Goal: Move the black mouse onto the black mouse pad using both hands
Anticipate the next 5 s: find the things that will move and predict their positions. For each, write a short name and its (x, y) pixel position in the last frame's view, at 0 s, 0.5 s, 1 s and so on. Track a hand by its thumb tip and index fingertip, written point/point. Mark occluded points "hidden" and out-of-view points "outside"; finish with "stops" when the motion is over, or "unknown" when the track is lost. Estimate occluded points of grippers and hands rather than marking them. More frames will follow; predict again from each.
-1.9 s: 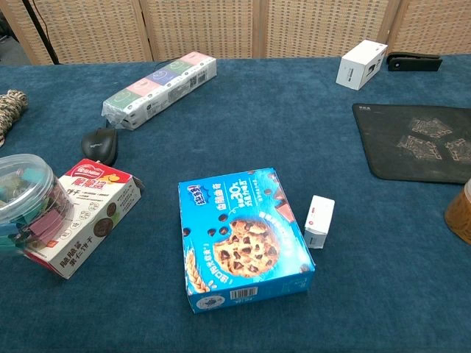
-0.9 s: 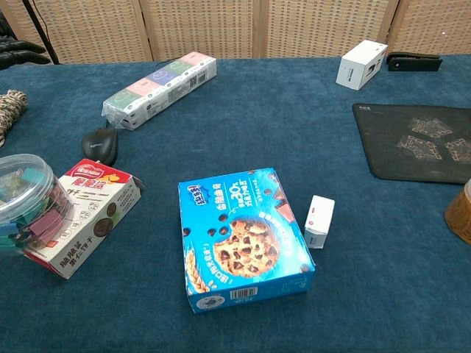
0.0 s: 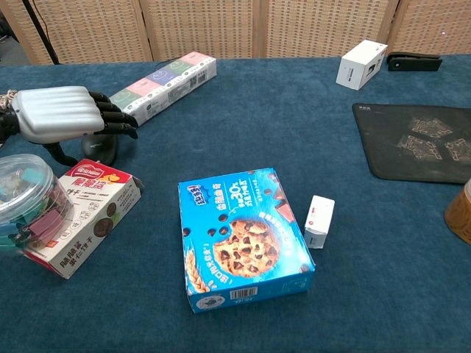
black wired mouse: (99, 146) (94, 145) (75, 137) (32, 86) (129, 55) (237, 103) (265, 122) (269, 134) (272, 141) stops
left robot hand: (77, 163)/(137, 137) (79, 163)/(107, 152) (60, 154)/(90, 140) (15, 106)/(46, 81) (114, 76)/(146, 45) (220, 118)/(256, 98) (248, 132)/(291, 111) (252, 127)/(317, 90) (246, 107)/(325, 48) (164, 67)/(213, 0) outside

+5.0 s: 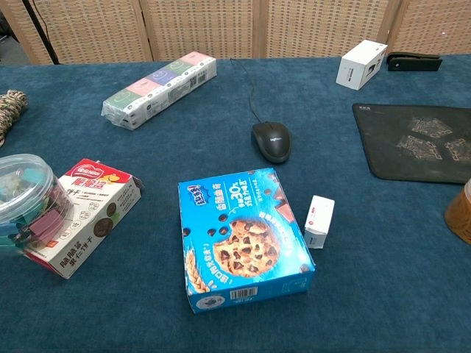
black wired mouse: (272, 141) (272, 141) (272, 141) (272, 141) (272, 141) (280, 136) (294, 127) (294, 127) (293, 125) (303, 104) (367, 79)
right robot hand: outside (357, 119)/(349, 49) (309, 131)/(303, 62) (256, 141)/(252, 74) (247, 148)/(244, 83) (269, 147)/(269, 83) (296, 141)/(299, 79) (291, 140)/(294, 94) (284, 139)/(288, 106) (292, 115)/(300, 85) (353, 90)/(370, 59)

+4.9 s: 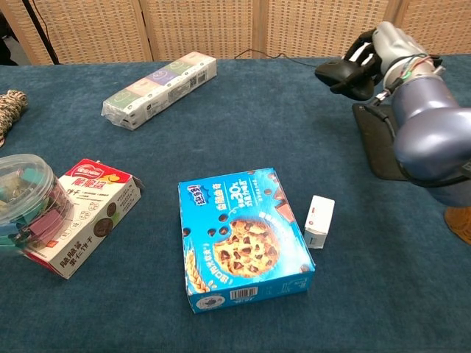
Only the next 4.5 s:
black wired mouse: (344, 79) (458, 79) (448, 105) (442, 117) (437, 127) (437, 131) (436, 130) stops
right robot hand: (332, 90)/(345, 60) (439, 90)/(467, 58) (428, 117)/(454, 88) (422, 128)/(447, 99) (418, 139)/(441, 110) (418, 142)/(442, 114) (412, 142)/(449, 101) (403, 134)/(450, 79) (388, 85)/(431, 18) outside

